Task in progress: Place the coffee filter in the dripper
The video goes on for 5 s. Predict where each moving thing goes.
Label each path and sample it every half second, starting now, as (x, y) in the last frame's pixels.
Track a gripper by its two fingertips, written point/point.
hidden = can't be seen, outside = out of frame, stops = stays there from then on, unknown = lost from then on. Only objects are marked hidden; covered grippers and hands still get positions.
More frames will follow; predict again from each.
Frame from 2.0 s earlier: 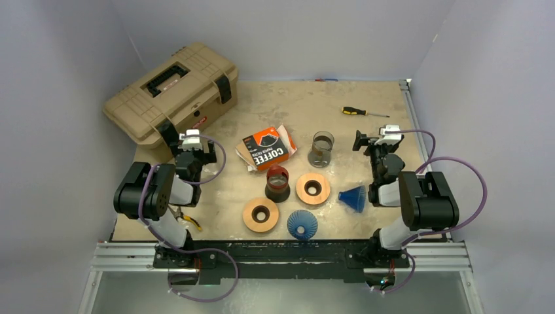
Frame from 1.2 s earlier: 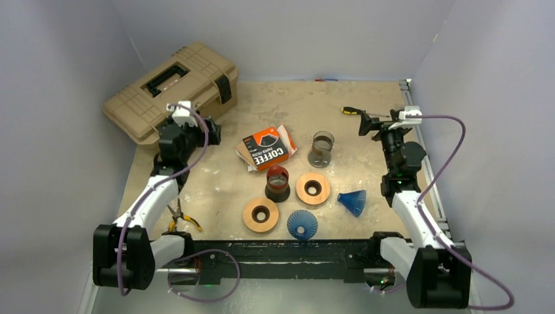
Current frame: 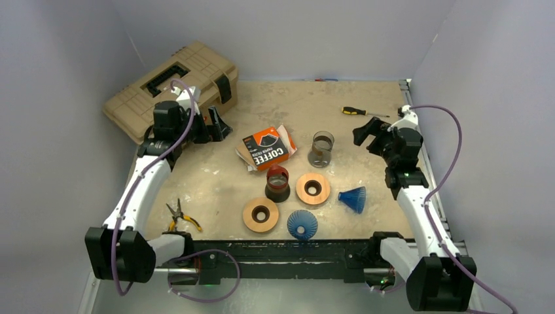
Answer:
wooden ring holder: (260, 215) (260, 215) (260, 215) (260, 215) (260, 215) (261, 214) (262, 213) (264, 211) (267, 199) (273, 178) (279, 168)
robot's left gripper: (210, 131)/(231, 129) (223, 157)/(244, 156) (229, 176)/(253, 176) (230, 203)/(252, 202) (235, 209)/(254, 208) (243, 216)/(262, 216) (245, 216)/(259, 217) (246, 215)/(256, 215) (248, 195)/(258, 196) (255, 175)/(266, 177) (260, 162)/(271, 163)
robot's right gripper: (355, 130)/(376, 137) (334, 145)/(352, 147) (298, 157)/(314, 152) (279, 180)/(291, 176) (280, 170)/(282, 169) (283, 165)/(285, 164) (277, 163)/(288, 160) (278, 157)/(292, 153) (283, 151)/(301, 146) (294, 146)/(315, 142) (305, 148)/(327, 144)

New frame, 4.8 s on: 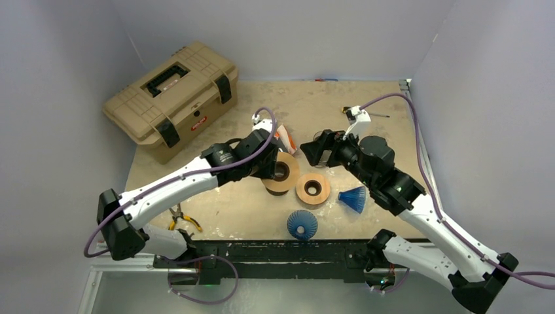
robot's left gripper: (263, 167)/(274, 169) (261, 159)/(272, 160) (264, 161)/(274, 163) (258, 159)/(276, 162) (237, 148)/(265, 151) (243, 154)/(269, 161) (259, 189)/(279, 197) (278, 212)/(294, 220) (284, 222)/(295, 227) (293, 222)/(294, 223) (295, 219)/(296, 220)
robot's right gripper: (302, 145)/(324, 141) (304, 151)/(326, 147) (303, 153)/(325, 150) (304, 152)/(326, 149) (304, 154)/(326, 151) (303, 154)/(326, 151) (307, 152)/(330, 149) (313, 151)/(335, 148) stops

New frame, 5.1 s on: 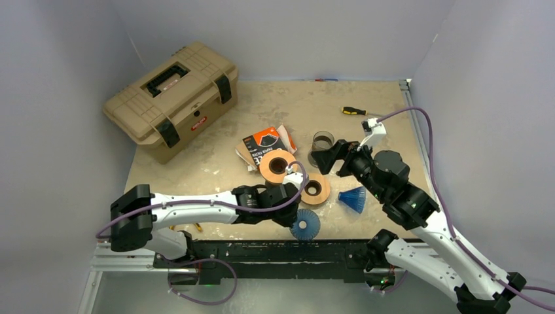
blue ribbed dripper: (304, 225) (307, 203) (304, 175) (287, 154) (277, 149) (276, 154) (274, 159) stops
robot's left gripper: (295, 218)/(296, 219) (302, 206)/(303, 206) (298, 173)/(300, 174) (274, 147)/(275, 148) (268, 147)/(269, 147) (267, 152)/(268, 152) (266, 158)/(267, 158) (262, 155)/(272, 156) (257, 150)/(268, 151) stops
robot's right gripper: (313, 152)/(335, 149) (316, 152)/(339, 150) (322, 149)/(345, 147) (323, 149)/(346, 148) (321, 150)/(345, 148) (320, 150)/(343, 149) (317, 150)/(340, 148) (314, 151)/(337, 149) (289, 158)/(310, 154) (279, 158)/(299, 155) (284, 153)/(299, 152)

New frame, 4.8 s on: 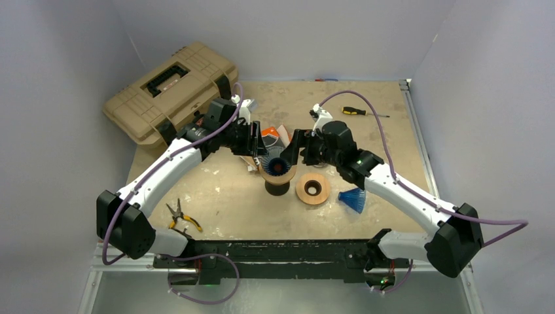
robot's left gripper: (258, 153)/(268, 154) (258, 152)/(268, 153) (255, 149)/(269, 150) (227, 144)/(250, 145) (215, 159)/(238, 155) (237, 164)/(252, 160) (238, 156)/(249, 152) (239, 151)/(247, 147) stops
robot's right gripper: (281, 154)/(300, 152) (287, 151)/(299, 150) (287, 149)/(301, 147) (292, 145)/(311, 143) (296, 146)/(316, 143) stops

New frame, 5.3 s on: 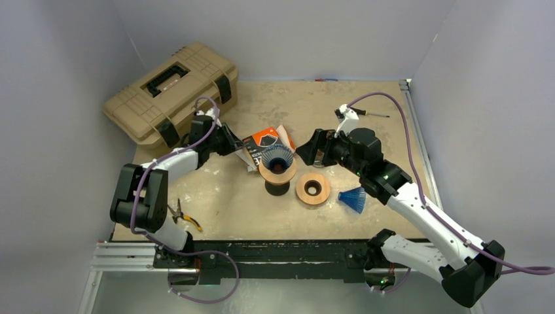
brown paper coffee filter: (248, 154) (248, 154) (248, 154) (248, 154) (247, 154) (243, 155) (227, 137) (238, 139) (249, 153) (253, 169) (253, 169)
robot's left gripper: (242, 146)/(244, 144) (238, 148)/(243, 145) (238, 151)/(246, 146) (244, 149)/(247, 148) (242, 145)/(242, 144) (234, 146)/(235, 145) (220, 130)/(221, 130) (226, 125)/(227, 126) (238, 146)/(238, 147) (240, 161)/(240, 162) (241, 161)/(241, 162)
robot's right gripper: (297, 149)/(319, 146) (297, 149)/(318, 147) (297, 149)/(318, 146) (297, 149)/(319, 146) (298, 149)/(319, 146) (299, 149)/(320, 146) (296, 148)/(317, 144) (294, 150)/(312, 144) (288, 156)/(301, 144) (277, 163)/(284, 149) (275, 157)/(281, 143)

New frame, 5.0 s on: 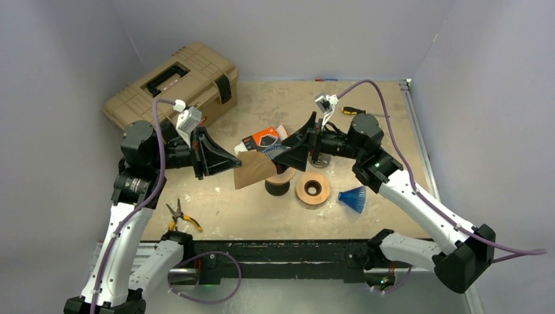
brown paper coffee filter: (253, 169) (254, 169) (255, 167) (257, 168) (258, 168) (258, 166) (261, 156) (273, 144) (282, 137) (279, 140) (275, 145)
robot's left gripper: (241, 161)/(241, 162) (241, 161)/(241, 162) (242, 159)/(242, 160) (243, 158)/(243, 159) (243, 159)/(243, 159) (243, 158)/(243, 160) (239, 147)/(245, 163) (225, 135)/(243, 143) (211, 139)/(234, 138) (223, 142)/(245, 139) (252, 144)/(276, 145)
robot's right gripper: (275, 157)/(281, 142) (271, 155)/(278, 142) (271, 159)/(277, 146) (266, 166)/(269, 153) (262, 164)/(263, 163) (263, 161)/(263, 161) (268, 156)/(268, 156) (280, 143)/(280, 143) (287, 138)/(287, 138) (283, 141)/(283, 141) (279, 144)/(279, 144)

